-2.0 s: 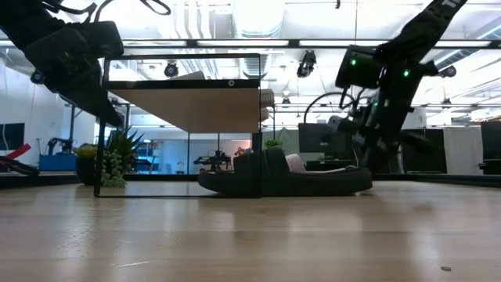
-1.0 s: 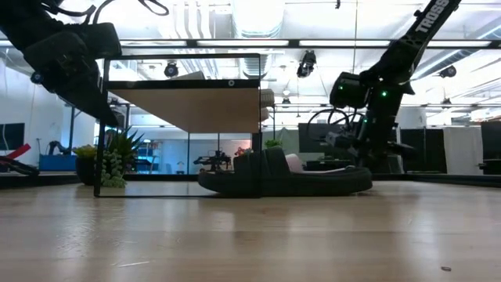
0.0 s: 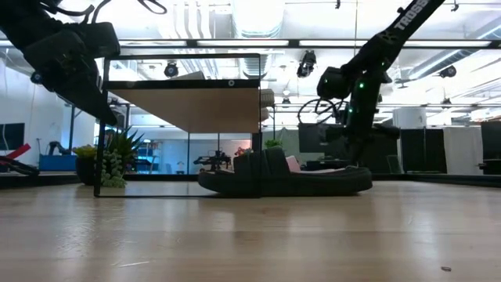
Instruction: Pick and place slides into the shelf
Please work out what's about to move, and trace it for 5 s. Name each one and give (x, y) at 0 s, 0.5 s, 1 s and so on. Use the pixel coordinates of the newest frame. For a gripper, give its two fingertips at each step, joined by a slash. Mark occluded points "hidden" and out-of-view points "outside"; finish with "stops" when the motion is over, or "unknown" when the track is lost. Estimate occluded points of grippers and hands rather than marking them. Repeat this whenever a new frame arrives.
black slide sandal: (285, 174) (285, 174) (286, 174) (284, 174) (282, 174) (282, 174) (282, 174) (282, 174) (277, 174) (256, 174) (253, 174)
black slide sandal: (277, 172) (277, 172) (277, 172) (277, 172) (277, 172) (276, 172) (273, 172) (262, 172) (258, 172) (242, 172) (241, 172)
pink slide sandal: (283, 171) (282, 171) (276, 171) (270, 171) (264, 171) stops
robot's left gripper: (112, 119)/(112, 119) (113, 119)/(113, 119) (112, 120)/(112, 120) (113, 118)/(113, 118) (113, 117)/(113, 117) (112, 117)/(112, 117) (106, 120)/(106, 120) (104, 119)/(104, 119) (101, 120)/(101, 120) (98, 119)/(98, 119) (95, 119)/(95, 119)
robot's right gripper: (351, 166)/(351, 166) (348, 181)/(348, 181) (326, 174)/(327, 174) (325, 177)/(325, 177) (317, 175)/(317, 175) (344, 182)/(344, 182) (337, 184)/(337, 184) (339, 183)/(339, 183) (368, 183)/(368, 183) (338, 189)/(338, 189) (347, 175)/(347, 175)

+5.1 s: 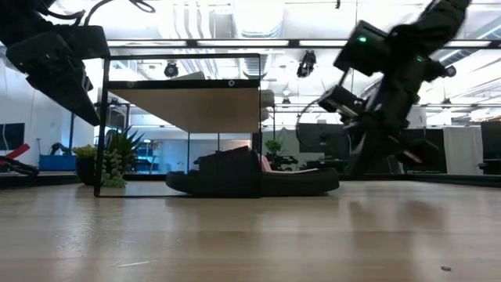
pink slide sandal: (263, 171) (261, 171) (260, 171) (259, 171) (258, 171) (252, 171) (250, 171) (249, 171) (246, 171) (245, 171) (238, 171)
pink slide sandal: hidden (265, 170) (265, 170) (265, 170) (265, 170) (265, 170) (265, 170) (255, 170) (240, 170) hidden hidden
robot's right gripper: (349, 178)/(350, 178) (335, 176)/(335, 176) (340, 183)/(340, 183) (320, 187)/(320, 187) (331, 174)/(331, 174) (312, 182)/(312, 182) (329, 173)/(329, 173) (313, 175)/(313, 175) (289, 168)/(289, 168) (303, 185)/(303, 185) (291, 179)/(291, 179)

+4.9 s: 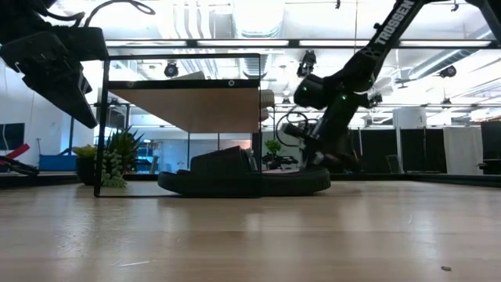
black slide sandal: (234, 172) (234, 172) (234, 172) (234, 172) (234, 172) (234, 172) (234, 172) (233, 172) (229, 172) (212, 172) (198, 172)
pink slide sandal: (241, 171) (224, 171) (224, 171) (224, 171) (224, 171) (221, 171) (216, 171) stops
robot's left gripper: (91, 121)/(91, 121) (90, 122)/(90, 122) (87, 123)/(87, 123) (83, 125)/(83, 125) stops
robot's right gripper: (301, 184)/(301, 184) (287, 179)/(287, 179) (281, 180)/(281, 180) (274, 176)/(274, 176) (283, 176)/(283, 176) (271, 175)/(271, 175) (275, 177)/(275, 177) (323, 170)/(323, 170) (303, 177)/(303, 177) (276, 176)/(276, 176) (293, 181)/(293, 181)

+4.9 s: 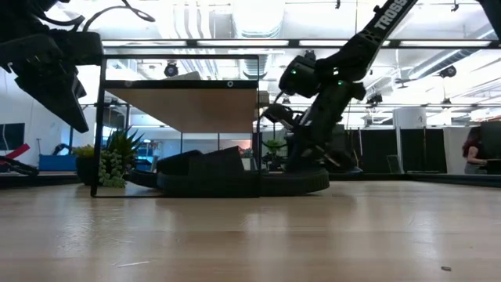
black slide sandal: (243, 174) (243, 174) (237, 174) (224, 174) (209, 174) (195, 174) (191, 173) stops
robot's left gripper: (82, 125)/(82, 125) (82, 125)/(82, 125) (82, 125)/(82, 125) (82, 125)/(82, 125) (83, 125)/(83, 125) (83, 125)/(83, 125) (82, 124)/(82, 124) (85, 121)/(85, 121) (96, 66)/(96, 66) outside outside
robot's right gripper: (280, 178)/(280, 178) (322, 167)/(322, 167) (324, 181)/(324, 181) (314, 174)/(314, 174) (301, 179)/(301, 179) (280, 178)/(280, 178) (274, 168)/(274, 168) (288, 103)/(288, 103) (333, 15)/(333, 15) outside outside

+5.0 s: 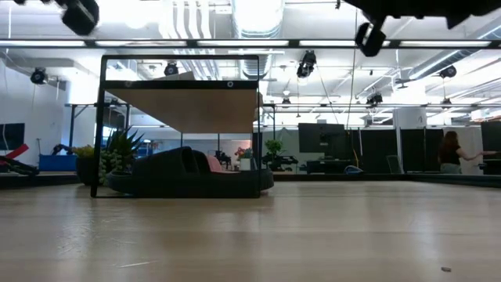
robot's left gripper: outside outside (90, 12)/(90, 12) (95, 22)/(95, 22) (94, 27)/(94, 27) (95, 31)/(95, 31) (107, 37)/(107, 37) (127, 57)/(127, 57) (130, 64)/(130, 64) (127, 56)/(127, 56) (127, 51)/(127, 51)
robot's right gripper: outside (362, 40)/(362, 40) (374, 52)/(374, 52) (370, 64)/(370, 64) (370, 65)/(370, 65) (370, 65)/(370, 65) (372, 58)/(372, 58) (387, 27)/(387, 27) (381, 44)/(381, 44) (378, 52)/(378, 52) (384, 44)/(384, 44)

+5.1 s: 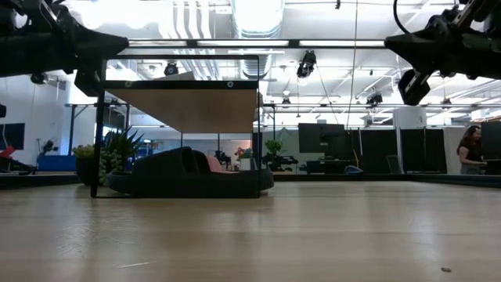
robot's left gripper: (127, 51)/(127, 51) (128, 53)/(128, 53) (124, 60)/(124, 60) (118, 79)/(118, 78) (120, 79)/(120, 79) (121, 74)/(121, 74) stops
robot's right gripper: (384, 44)/(384, 44) (384, 44)/(384, 44) (384, 44)/(384, 44) (384, 44)/(384, 44) (384, 45)/(384, 45) (384, 45)/(384, 45) (380, 55)/(380, 55) (385, 90)/(385, 90) stops

